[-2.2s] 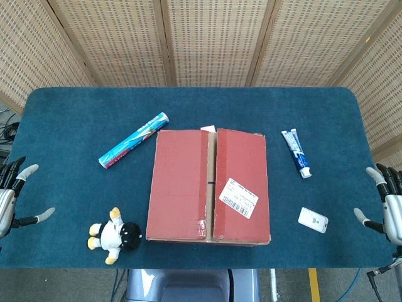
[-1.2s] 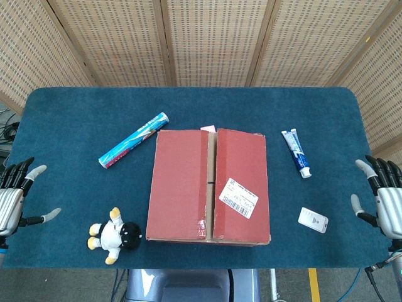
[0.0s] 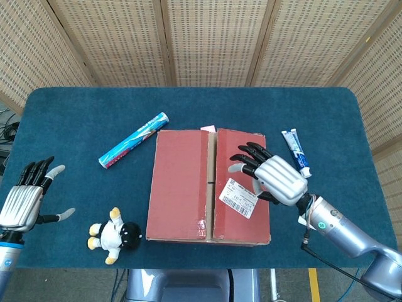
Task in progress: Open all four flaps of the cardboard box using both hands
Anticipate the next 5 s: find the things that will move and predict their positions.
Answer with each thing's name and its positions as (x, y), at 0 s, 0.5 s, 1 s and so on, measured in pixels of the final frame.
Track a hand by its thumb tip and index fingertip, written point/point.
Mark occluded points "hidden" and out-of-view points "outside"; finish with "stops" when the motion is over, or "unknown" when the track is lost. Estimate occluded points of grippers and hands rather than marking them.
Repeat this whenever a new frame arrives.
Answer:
red cardboard box: (209, 187) (209, 187) (209, 187) (209, 187) (209, 187) (209, 186) (209, 186) (214, 185) (231, 186) (225, 188) (220, 188)
left robot hand: (75, 209)/(64, 167) (74, 209)/(63, 167) (72, 209)/(61, 167) (71, 209)/(61, 168) (72, 209)/(61, 167) (73, 208)/(63, 167) (74, 208)/(64, 166) (74, 208)/(64, 166) (76, 208)/(66, 166) (80, 206)/(74, 163) (108, 209)/(116, 163)
right robot hand: (255, 180)/(229, 170) (241, 183)/(217, 176) (230, 185)/(209, 179) (228, 186)/(211, 182) (230, 184)/(216, 182) (240, 179)/(227, 177) (256, 172)/(245, 170) (278, 164)/(268, 161) (304, 158)/(295, 156) (320, 159)/(308, 158) (322, 164)/(308, 144)

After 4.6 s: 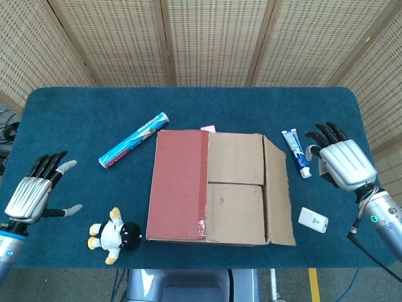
red cardboard box: (220, 188) (220, 188) (220, 188) (220, 188) (220, 188) (220, 188) (220, 188) (220, 186) (220, 185) (219, 185) (206, 184)
left robot hand: (82, 206)/(76, 162) (115, 209)/(126, 164) (151, 211)/(166, 174) (182, 211)/(196, 180) (208, 212)/(218, 186) (211, 213)/(217, 188) (208, 209)/(209, 185) (201, 203)/(200, 180) (187, 197)/(185, 174) (163, 195)/(162, 172) (137, 191)/(136, 168)
right robot hand: (321, 160)/(309, 159) (322, 165)/(307, 140) (328, 171)/(315, 145) (333, 174)/(322, 148) (339, 176)/(329, 149) (343, 176)/(334, 149) (344, 176)/(335, 149) (345, 176)/(336, 148) (343, 174)/(334, 147) (340, 174)/(330, 147) (336, 174)/(326, 147)

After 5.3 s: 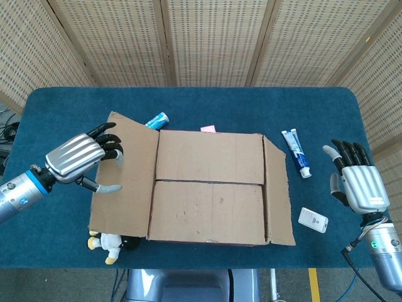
red cardboard box: (193, 184) (203, 188) (203, 188) (203, 188) (203, 188) (203, 188) (203, 188) (203, 188) (204, 185) (205, 177) (205, 175)
left robot hand: (121, 187)/(119, 165) (117, 186)/(114, 165) (137, 184)/(142, 140) (152, 184)/(166, 139) (166, 183)/(180, 140) (171, 180)/(184, 137) (170, 173)/(182, 127) (170, 157)/(181, 109) (176, 132)/(185, 86) (180, 117)/(189, 73) (175, 115)/(183, 69)
right robot hand: (334, 174)/(323, 147) (334, 176)/(323, 148) (330, 178)/(322, 150) (333, 179)/(326, 152) (337, 179)/(331, 151) (341, 179)/(335, 151) (342, 179)/(337, 150) (344, 180)/(338, 151) (346, 180)/(341, 151) (350, 181)/(345, 152) (351, 181)/(346, 152)

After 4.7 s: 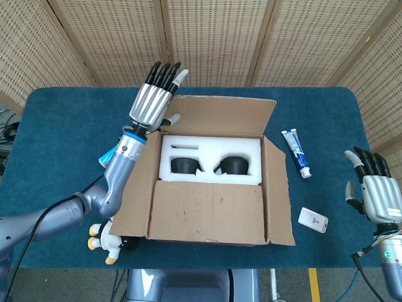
left robot hand: (180, 115)/(187, 70) (172, 114)/(180, 68) (167, 115)/(176, 68) (172, 128)/(176, 89) (182, 154)/(176, 136) (182, 175)/(176, 158) (184, 190)/(179, 171) (184, 197)/(179, 177) (183, 201)/(178, 181) (180, 199)/(178, 183) (175, 210)/(182, 199)
right robot hand: (351, 181)/(345, 152) (351, 182)/(346, 152) (353, 182)/(348, 152) (353, 183)/(349, 153) (353, 183)/(349, 153) (354, 184)/(350, 154) (356, 185)/(352, 155) (358, 186)/(355, 156) (360, 187)/(357, 156) (359, 185)/(356, 155) (357, 185)/(354, 154)

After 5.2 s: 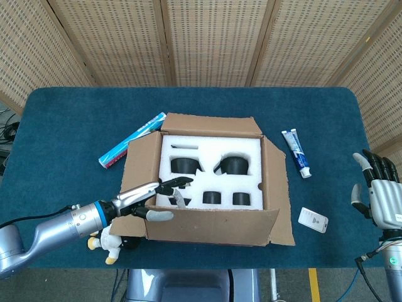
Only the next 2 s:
red cardboard box: (204, 182) (204, 186) (204, 208) (204, 200) (204, 202)
left robot hand: (173, 215)/(183, 208) (148, 241)/(168, 245) (145, 243)/(163, 249) (140, 222)/(152, 214) (132, 206)/(139, 187)

